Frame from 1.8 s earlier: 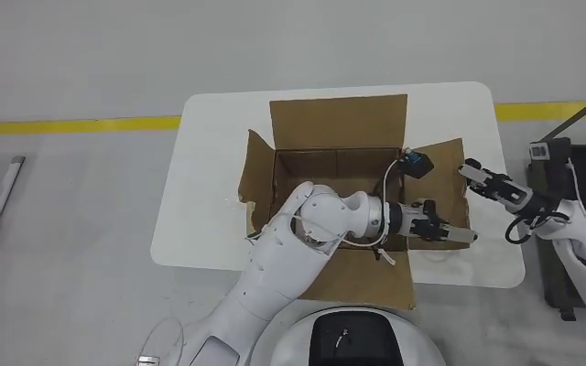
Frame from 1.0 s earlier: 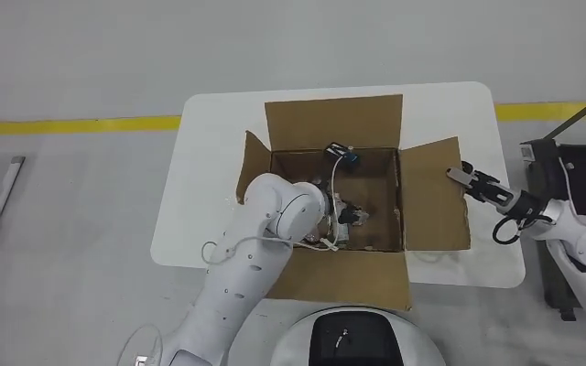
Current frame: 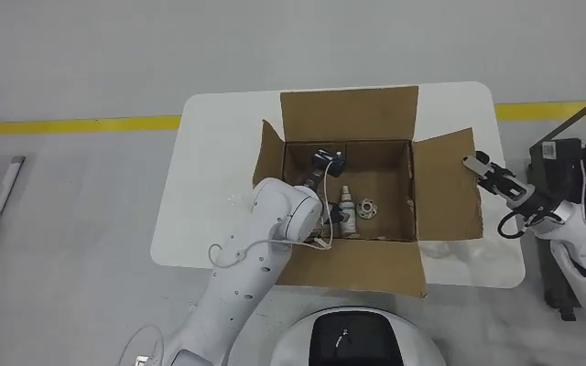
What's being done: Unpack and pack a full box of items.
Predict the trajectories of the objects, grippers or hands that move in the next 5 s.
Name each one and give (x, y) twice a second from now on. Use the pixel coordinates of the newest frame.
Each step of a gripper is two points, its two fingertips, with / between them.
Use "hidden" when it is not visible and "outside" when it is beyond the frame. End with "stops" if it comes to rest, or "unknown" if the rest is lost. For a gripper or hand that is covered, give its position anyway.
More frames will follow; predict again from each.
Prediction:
cardboard box: (350, 190) (350, 190) (350, 190) (350, 191) (350, 191) (349, 191) (352, 188) (359, 183) (362, 181) stops
clear plastic bottle: (317, 210) (317, 210) (317, 210) (317, 210) (317, 210) (318, 208) (325, 197) (297, 169) (231, 167) (211, 189) (228, 211)
white spray bottle: (348, 212) (349, 213) (350, 213) (351, 213) (350, 214) (350, 214) (349, 212) (357, 207) (362, 204) stops
round metal flange: (366, 209) (367, 209) (367, 209) (367, 209) (367, 209) (366, 209) (368, 206) (374, 202) (378, 200) stops
robot's left gripper: (301, 194)/(351, 220) (301, 194)/(351, 220) (296, 197)/(346, 218) (299, 204)/(334, 217) (301, 209)/(332, 219) (306, 206)/(333, 215) (315, 196)/(344, 208) (299, 168)/(332, 181) (219, 161)/(256, 165) (211, 201)/(241, 199) (224, 220)/(252, 221)
robot's right gripper: (463, 159)/(462, 159) (505, 161)/(509, 146) (505, 163)/(506, 162) (499, 165)/(499, 165) (490, 173)/(490, 165) (456, 184)/(456, 177) (444, 180)/(444, 180) (460, 165)/(461, 165) stops

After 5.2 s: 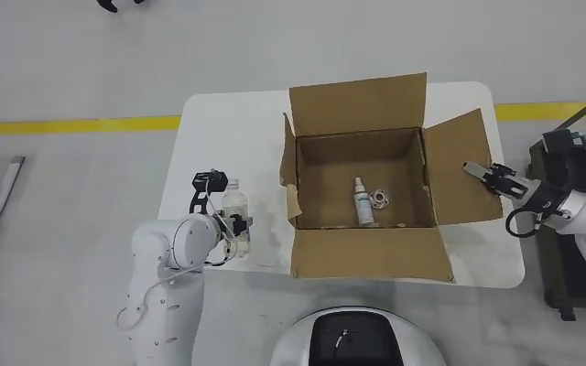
clear plastic bottle: (235, 220) (222, 232) (231, 237) (237, 238) stops
robot's left gripper: (224, 220)/(252, 221) (206, 233)/(233, 234) (217, 240)/(243, 243) (207, 236)/(256, 241) (204, 229)/(255, 232) stops
robot's right gripper: (463, 165)/(463, 165) (462, 166)/(462, 166) (466, 166)/(469, 165) (511, 140)/(513, 138) (442, 158)/(442, 158) (410, 168)/(410, 168) (390, 164)/(391, 164) (380, 164)/(381, 164) (363, 185)/(363, 184) (353, 189)/(375, 185) (348, 193)/(372, 188)

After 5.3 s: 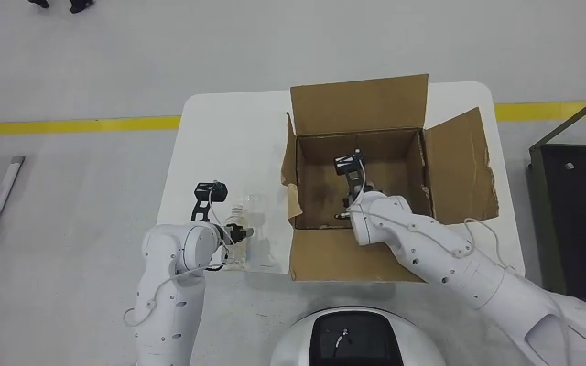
white spray bottle: hidden hidden hidden (356, 178) (357, 174) (357, 168) (517, 99) (504, 163) (489, 206) (474, 217) (463, 226)
robot's right gripper: (347, 196)/(372, 191) (347, 199)/(372, 193) (349, 198)/(367, 194) (346, 178)/(359, 177) (352, 159)/(361, 161) (353, 156)/(362, 158) (526, 78)/(527, 85) (547, 158)/(557, 166) (474, 198)/(489, 199) (454, 216)/(468, 215) (447, 220)/(468, 219)

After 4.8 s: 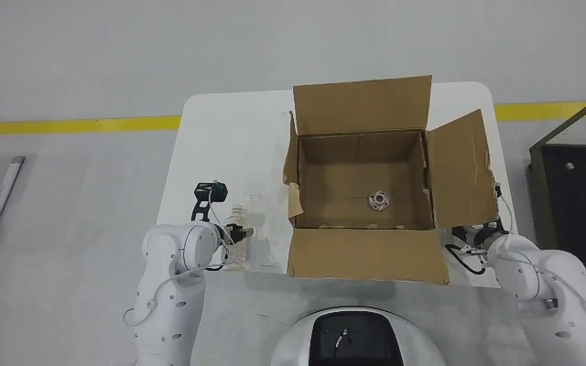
robot's right gripper: (452, 219)/(466, 219) (447, 214)/(480, 213) (523, 157)/(584, 164) (415, 145)/(416, 145) (375, 176)/(375, 175) (363, 180)/(385, 172) (354, 195)/(401, 175) (358, 201)/(397, 184) (363, 203)/(395, 189) (367, 201)/(388, 192) (367, 203)/(387, 193)

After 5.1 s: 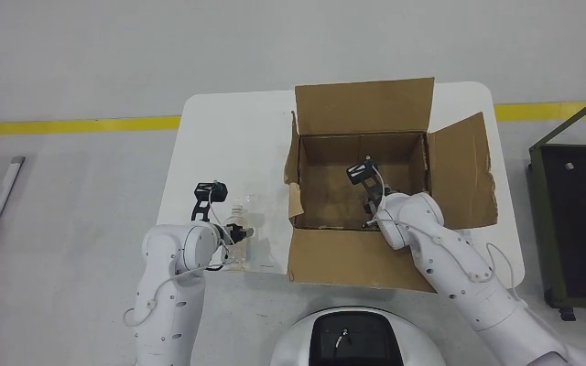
round metal flange: hidden (375, 196) (366, 165) (411, 143) (455, 122) (499, 101) (537, 133) (513, 173) hidden hidden hidden
robot's right gripper: (367, 203)/(387, 194) (370, 190)/(378, 187) (365, 159)/(372, 159) (359, 162)/(362, 164) (373, 146)/(374, 148) (508, 93)/(500, 97) (566, 119)/(564, 124) (515, 168)/(523, 171) (492, 194)/(502, 196) (482, 222)/(492, 221) (480, 226)/(490, 225)

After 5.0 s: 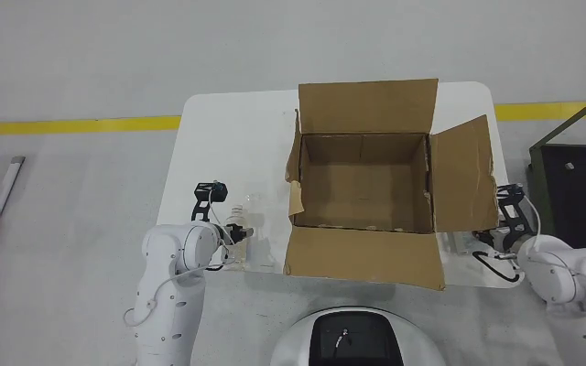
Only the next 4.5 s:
clear plastic bottle: (236, 239) (236, 239) (236, 239) (236, 239) (235, 239) (230, 238) (225, 237) (220, 216) (228, 177) (237, 178)
robot's left gripper: (205, 229)/(255, 232) (205, 229)/(255, 232) (205, 229)/(255, 232) (205, 229)/(255, 232) (205, 229)/(255, 232) (202, 242)/(251, 243) (212, 245)/(237, 245) (208, 226)/(234, 224) (218, 186)/(247, 189) (225, 187)/(256, 192)
robot's right gripper: (480, 226)/(490, 225) (472, 227)/(493, 225) (479, 202)/(508, 201) (546, 130)/(547, 130) (552, 122)/(553, 122) (530, 131)/(531, 130) (523, 134)/(523, 134) (528, 136)/(528, 137) (493, 141)/(492, 146) (470, 153)/(474, 162)

